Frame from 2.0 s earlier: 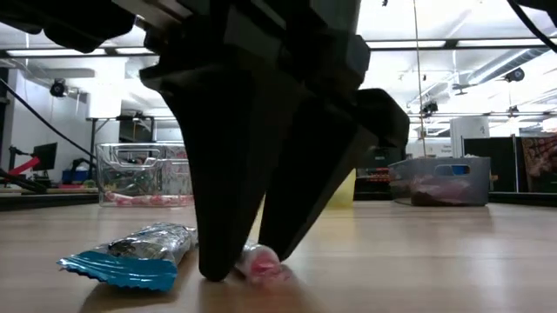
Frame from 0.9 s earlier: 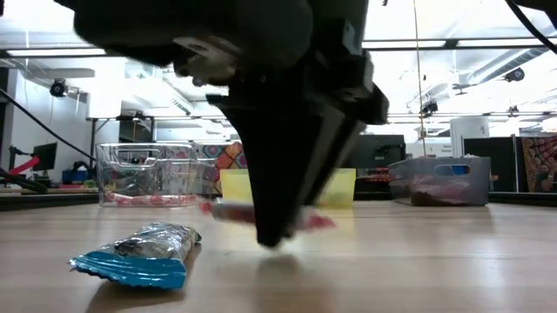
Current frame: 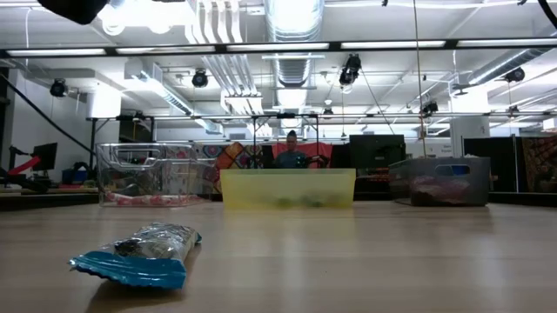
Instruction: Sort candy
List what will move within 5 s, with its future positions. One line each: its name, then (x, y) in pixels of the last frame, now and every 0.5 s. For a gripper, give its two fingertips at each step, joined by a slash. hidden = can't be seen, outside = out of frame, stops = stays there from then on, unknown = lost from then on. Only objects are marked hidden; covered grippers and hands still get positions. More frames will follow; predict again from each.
red and white candy roll: hidden hidden hidden (143, 79) (152, 114) (151, 156) (148, 178) (147, 187) (146, 196) stops
silver and blue wrapped bar: (144, 254) (144, 254) (144, 254) (144, 254) (144, 254) (144, 254) (144, 254) (144, 254) (144, 254) (144, 254) (169, 251)
robot's left gripper: outside outside outside (144, 46)/(143, 46) (149, 102)/(149, 103) (153, 146)/(153, 146) (146, 170)/(147, 171) (151, 140)/(154, 138) (157, 52)/(149, 35) (128, 16)/outside (139, 26)/(123, 3)
robot's right gripper: outside outside outside outside outside outside outside outside/(223, 13) (89, 34)/(160, 83) (157, 129)/(231, 158) (161, 232)/(229, 240)

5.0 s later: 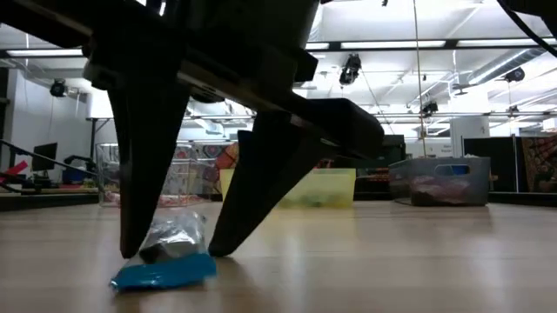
silver and blue wrapped bar: (169, 251) (203, 243) (218, 136) (259, 86) (273, 132) (288, 178) (289, 187) (289, 196) (290, 201) stops
robot's left gripper: (139, 26)/(123, 3) (148, 29)/(132, 7) (151, 28)/(136, 5) (163, 15)/outside (173, 35)/(164, 17) (183, 39)/(175, 22) (171, 41)/(164, 28) (141, 41)/(138, 38) (127, 28)/(127, 28) (123, 39)/(123, 39) (139, 70)/(139, 70)
robot's right gripper: (161, 232)/(229, 240) (210, 249)/(231, 247) (230, 140)/(237, 142) (267, 87)/(267, 87) (288, 164)/(288, 164) (286, 167)/(286, 167) (283, 140)/(283, 144) (274, 91)/(273, 93) (341, 73)/(339, 77) (398, 74)/(394, 77) (443, 84)/(436, 86)

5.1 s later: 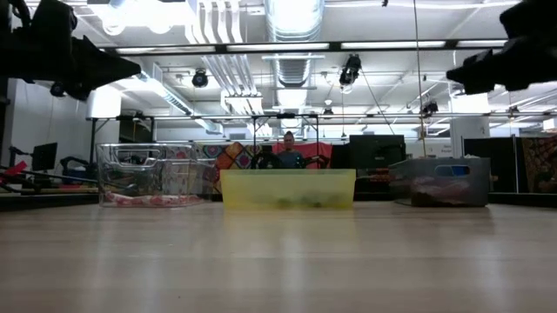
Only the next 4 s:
robot's left gripper: (140, 70)/(140, 70) (141, 81)/(141, 81) (142, 84)/(142, 84) stops

